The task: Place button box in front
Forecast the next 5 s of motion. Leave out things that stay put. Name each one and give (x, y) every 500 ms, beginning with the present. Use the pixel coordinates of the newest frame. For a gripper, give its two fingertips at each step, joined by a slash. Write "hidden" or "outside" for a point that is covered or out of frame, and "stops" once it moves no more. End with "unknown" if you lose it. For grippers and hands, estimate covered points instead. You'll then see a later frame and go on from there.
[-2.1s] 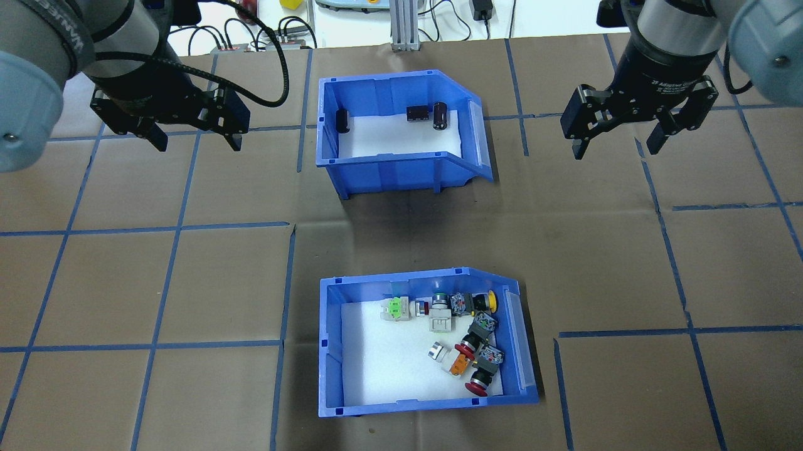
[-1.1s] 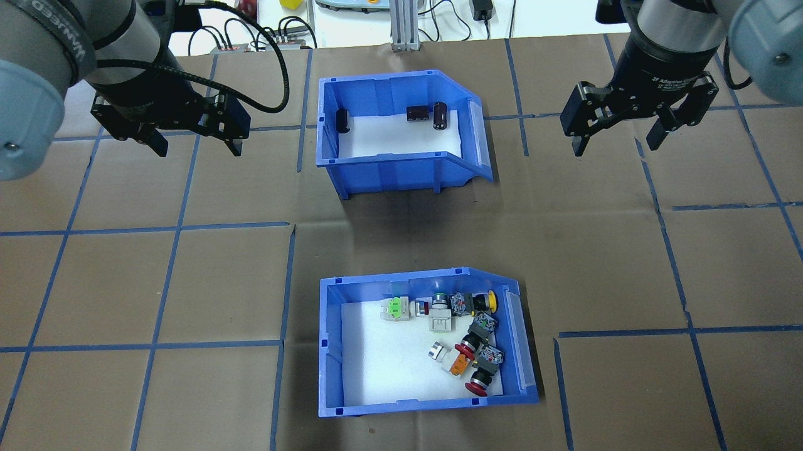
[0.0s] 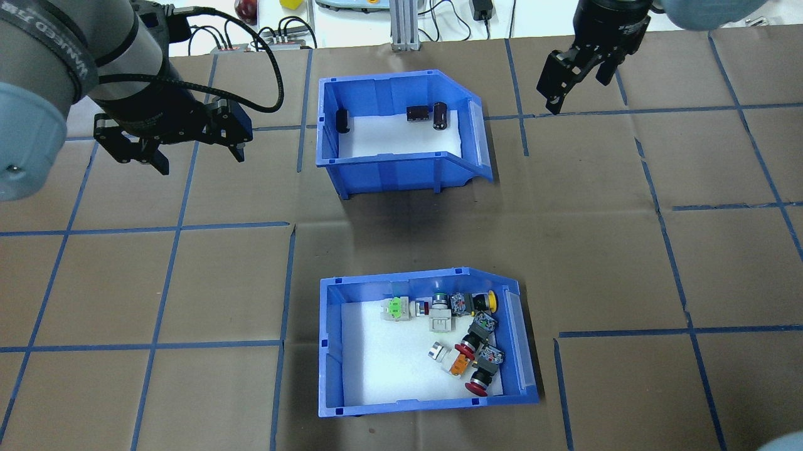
blue bin with push buttons: (425, 342) (425, 342) (425, 342) (425, 342) (425, 342) (425, 342) (425, 342) (425, 339) (422, 330) (414, 312) (366, 255)
blue bin with black capacitors: (401, 134) (401, 134) (401, 134) (401, 134) (401, 134) (401, 133) (402, 127) (435, 99) (518, 79) (614, 99) (641, 137)
left gripper: (167, 174)/(241, 160) (184, 233)/(251, 197) (228, 313)/(276, 252) (294, 384)/(315, 312) (346, 420)/(349, 354) (376, 429)/(373, 377) (393, 419)/(391, 396) (396, 416)/(393, 395) (396, 409)/(393, 389) (393, 394)/(390, 375) (346, 334)/(344, 315)
right gripper: (552, 111)/(602, 84) (492, 104)/(515, 62) (423, 117)/(427, 63) (381, 152)/(378, 91) (384, 172)/(380, 115) (384, 179)/(381, 135) (381, 165)/(380, 144) (417, 139)/(416, 118) (509, 117)/(509, 96) (623, 134)/(622, 115) (662, 178)/(661, 159)

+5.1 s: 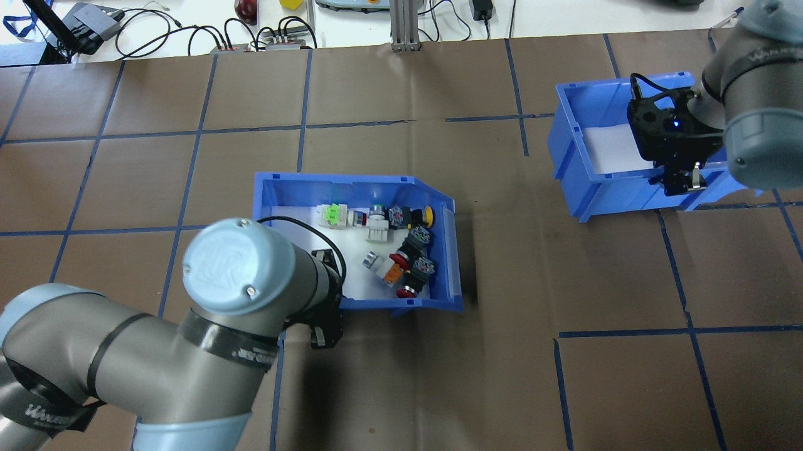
blue bin with push buttons: (355, 242) (361, 162) (381, 133) (416, 122) (425, 123) (426, 128) (420, 135) stops
blue bin with black capacitors: (645, 145) (655, 161) (654, 167) (652, 172) (649, 178) (649, 185) (649, 195) (648, 218) (640, 234) (598, 243) (540, 256)
left gripper: (335, 321)/(334, 302) (340, 219)/(338, 200) (363, 180)/(364, 165) (397, 159)/(399, 145) (403, 160)/(406, 144) (404, 167)/(408, 144) (406, 176)/(411, 137) (365, 175)/(387, 132) (278, 182)/(336, 150) (206, 185)/(282, 176) (175, 189)/(253, 187)
right gripper: (669, 188)/(668, 169) (681, 215)/(679, 196) (681, 221)/(679, 202) (680, 224)/(677, 205) (678, 227)/(676, 209) (678, 233)/(675, 214) (679, 242)/(676, 222) (679, 271)/(677, 251) (664, 294)/(663, 273) (612, 308)/(611, 287) (541, 331)/(540, 309)

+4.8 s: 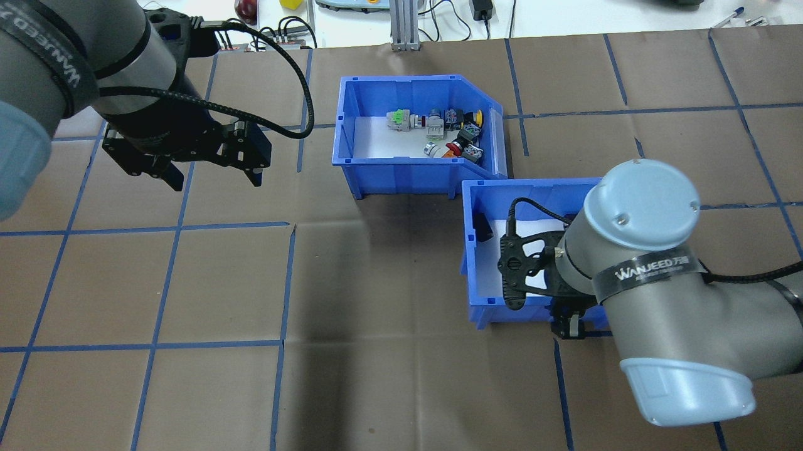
blue bin with black capacitors: (560, 252) (502, 265) (474, 276) (467, 283) (460, 290) stops
left gripper: (179, 189)/(257, 185) (168, 188)/(244, 189) (164, 184)/(238, 188) stops
right gripper: (565, 323)/(563, 302) (495, 346)/(495, 323) (465, 360)/(465, 337) (458, 364)/(457, 342) (450, 368)/(449, 346) (447, 371)/(444, 330) (442, 334)/(439, 274) (492, 262)/(514, 216) (540, 220)/(604, 200) (567, 192)/(638, 186) (577, 181)/(651, 180)

